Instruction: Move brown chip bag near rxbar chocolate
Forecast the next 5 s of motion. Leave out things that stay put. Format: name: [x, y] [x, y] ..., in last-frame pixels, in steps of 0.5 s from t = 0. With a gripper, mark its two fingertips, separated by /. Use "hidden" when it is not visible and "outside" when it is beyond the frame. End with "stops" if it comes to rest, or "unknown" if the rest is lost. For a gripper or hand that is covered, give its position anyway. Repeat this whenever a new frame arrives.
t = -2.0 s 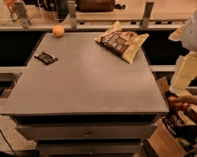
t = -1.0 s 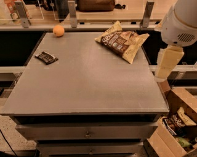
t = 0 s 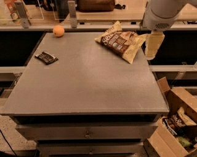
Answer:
brown chip bag: [122, 42] [122, 42] [122, 42] [122, 42] [122, 42] [121, 42] [120, 41] [118, 39] [116, 38] [112, 36] [103, 34]
robot gripper with yellow fingers: [150, 58]/[144, 24] [147, 50]/[141, 23] [145, 47]/[140, 24] [144, 49]/[139, 27] [140, 53]/[136, 31] [136, 56]/[133, 34] [132, 55]/[130, 38] [128, 53]/[127, 44] [126, 50]/[125, 43] [123, 47]/[122, 41] [116, 45]/[115, 39]

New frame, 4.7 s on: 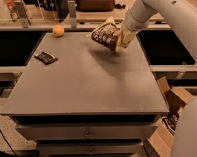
brown chip bag: [110, 35] [100, 33] [91, 32] [86, 33] [83, 34] [82, 35] [82, 36] [84, 45] [83, 47] stops
robot gripper with yellow fingers: [122, 46]/[120, 40] [114, 44]/[112, 38] [105, 42]/[103, 36] [97, 43]/[96, 37] [93, 44]/[92, 38] [90, 45]/[89, 39] [88, 46]/[87, 40] [86, 50]/[85, 31] [85, 54]/[83, 15] [83, 57]/[79, 18] [81, 61]/[76, 26]

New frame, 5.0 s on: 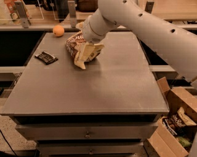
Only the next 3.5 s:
brown chip bag: [83, 47] [83, 48] [81, 47] [78, 47] [72, 47] [68, 48] [68, 50] [69, 51]
robot gripper with yellow fingers: [81, 61]/[76, 26] [81, 58]/[78, 36] [80, 55]/[78, 42] [79, 52]/[77, 45] [74, 50]/[74, 44] [71, 50]/[71, 44] [71, 53]/[68, 40] [71, 56]/[67, 35]

